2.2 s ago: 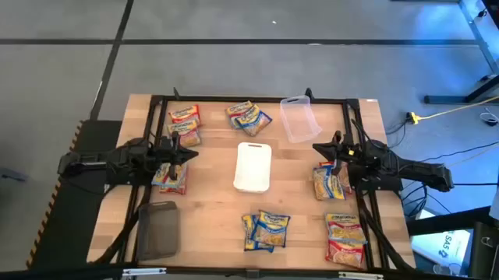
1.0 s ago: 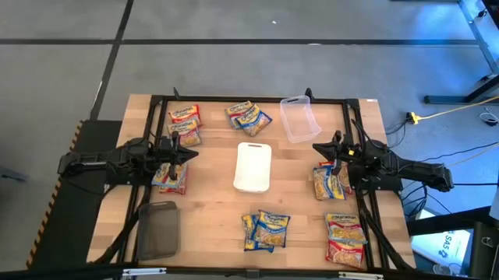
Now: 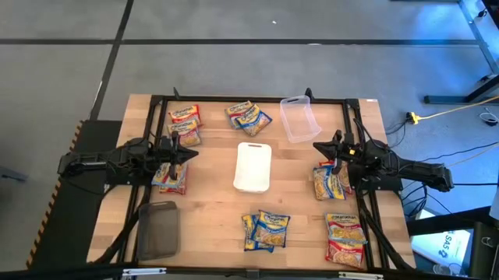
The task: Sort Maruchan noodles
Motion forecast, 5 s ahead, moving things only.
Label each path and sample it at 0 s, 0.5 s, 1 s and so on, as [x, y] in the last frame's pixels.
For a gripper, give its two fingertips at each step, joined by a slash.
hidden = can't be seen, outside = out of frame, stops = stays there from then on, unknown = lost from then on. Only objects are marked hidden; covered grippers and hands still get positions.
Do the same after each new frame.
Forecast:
blue Maruchan noodle packet: [328, 182] [328, 182] [328, 182] [328, 182] [328, 182] [326, 183] [323, 185] [313, 182] [308, 179] stops
robot's left gripper: [199, 153]/[199, 154] [194, 141]/[193, 141] [196, 140]/[196, 140] [207, 141]/[207, 141] stops
robot's right gripper: [313, 145]/[313, 145] [313, 144]/[313, 144] [306, 145]/[306, 145] [324, 158]/[324, 158] [332, 173]/[339, 167] [329, 177]/[339, 170] [324, 178]/[328, 174] [312, 168]/[312, 168] [306, 164]/[307, 162] [308, 175]/[312, 165] [305, 186]/[307, 177]

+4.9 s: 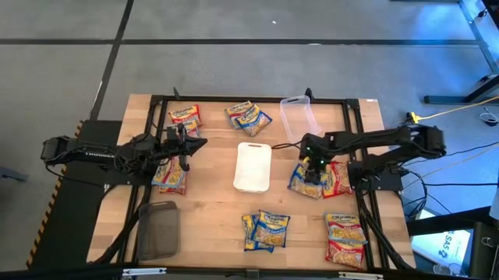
blue Maruchan noodle packet: [306, 180] [306, 185] [300, 177] [292, 167] [284, 157] [272, 153] [260, 149] [256, 147] [258, 148] [261, 150] [264, 151]
robot's right gripper: [305, 183]/[308, 173] [304, 187]/[304, 184] [301, 180]/[301, 180] [294, 167]/[294, 167] [285, 149]/[285, 149] [263, 139]/[263, 139] [253, 145]/[253, 145] [255, 147]/[255, 147] [257, 143]/[257, 143] [259, 148]/[259, 147] [263, 145]/[263, 145]

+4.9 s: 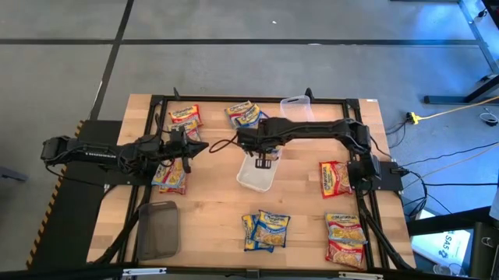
robot's left gripper: [209, 144]/[209, 145] [209, 144]/[209, 145] [209, 145]/[209, 145] [209, 145]/[209, 145] [209, 145]/[209, 145] [209, 145]/[209, 145] [209, 146]/[209, 146] [220, 160]/[220, 160] [241, 199]/[241, 199] [247, 227]/[247, 227] [244, 236]/[244, 236]
robot's right gripper: [262, 146]/[262, 146] [266, 151]/[266, 151] [257, 152]/[257, 152] [253, 151]/[253, 151] [257, 147]/[257, 147] [255, 148]/[256, 143] [262, 158]/[262, 149] [275, 179]/[275, 170] [286, 208]/[285, 198] [292, 222]/[292, 213] [279, 230]/[281, 213]

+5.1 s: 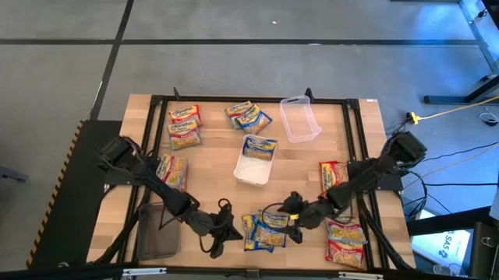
blue Maruchan noodle packet: [271, 229] [271, 233] [271, 236] [272, 235] [273, 235] [278, 237] [281, 234] [277, 225] [271, 205] [264, 162] [264, 146]
blue Maruchan noodle packet: [258, 233] [259, 233] [260, 232] [261, 231] [261, 232] [263, 230] [265, 227] [261, 224] [253, 219] stops
robot's left gripper: [243, 239]/[243, 239] [252, 243]/[252, 243] [259, 239]/[259, 240] [261, 235]/[261, 236] [261, 235]/[261, 235] [258, 240]/[258, 240] [257, 233]/[257, 233] [251, 227]/[251, 227] [239, 214]/[239, 214] [220, 198]/[220, 198] [218, 191]/[218, 191]
robot's right gripper: [275, 229]/[277, 212] [274, 229]/[274, 214] [274, 237]/[273, 222] [272, 239]/[270, 225] [271, 236]/[271, 227] [277, 236]/[277, 232] [280, 232]/[279, 228] [281, 232]/[281, 228] [273, 209]/[272, 205] [262, 159]/[263, 155] [260, 151]/[260, 147]

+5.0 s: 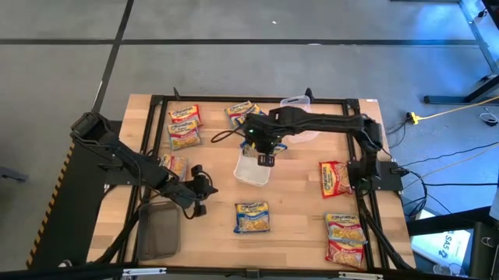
blue Maruchan noodle packet: [264, 146] [264, 151] [265, 153] stops
robot's left gripper: [218, 191]/[218, 191] [218, 191]/[218, 191] [219, 191]/[219, 191] [219, 191]/[219, 191] [219, 192]/[219, 192] [219, 192]/[219, 192] [226, 200]/[226, 200] [231, 225]/[231, 225] [243, 242]/[243, 242] [242, 234]/[242, 234] [240, 231]/[240, 231]
robot's right gripper: [260, 151]/[260, 147] [259, 156]/[259, 152] [260, 159]/[261, 156] [259, 160]/[259, 157] [261, 160]/[262, 150] [264, 157]/[264, 146] [272, 190]/[270, 176] [271, 214]/[272, 201] [268, 203]/[272, 191] [266, 205]/[270, 194] [270, 234]/[271, 222]

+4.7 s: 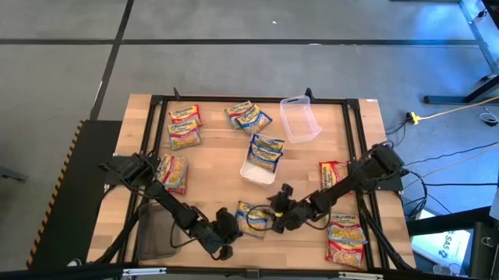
blue Maruchan noodle packet: [253, 219] [254, 229] [254, 229] [254, 229] [255, 229] [255, 229] [254, 216] [255, 174] [257, 155] [259, 159] [263, 163]
robot's left gripper: [242, 233]/[242, 234] [238, 233]/[238, 234] [235, 243]/[235, 244] [241, 235]/[241, 235] [246, 235]/[246, 235] [246, 234]/[246, 234] [227, 232]/[227, 232] [224, 203]/[224, 203] [232, 172]/[232, 172] [246, 179]/[246, 179] [245, 187]/[245, 187]
robot's right gripper: [264, 215]/[267, 203] [272, 234]/[275, 223] [265, 232]/[270, 224] [258, 231]/[263, 225] [253, 231]/[257, 224] [251, 233]/[253, 227] [252, 228]/[252, 225] [256, 172]/[256, 169] [260, 160]/[260, 158] [262, 165]/[263, 162] [268, 169]/[268, 166]

